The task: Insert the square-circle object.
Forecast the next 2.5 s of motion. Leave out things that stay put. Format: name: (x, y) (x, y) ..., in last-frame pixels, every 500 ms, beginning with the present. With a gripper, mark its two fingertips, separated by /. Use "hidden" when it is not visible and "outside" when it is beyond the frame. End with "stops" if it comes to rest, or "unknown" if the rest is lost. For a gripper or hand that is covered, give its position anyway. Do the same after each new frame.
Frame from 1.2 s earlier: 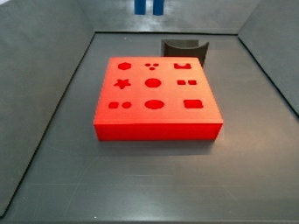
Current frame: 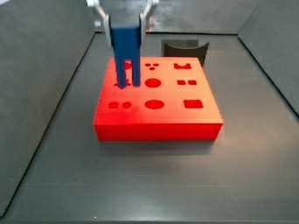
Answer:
blue two-pronged square-circle peg: (127, 54) (120, 67) (117, 74) (116, 81) (117, 82) (119, 82)
robot gripper: (110, 47)/(143, 46) (104, 63)/(135, 62) (102, 69)/(132, 68) (100, 76)/(130, 75) (102, 77)/(132, 76) (104, 78)/(134, 77)

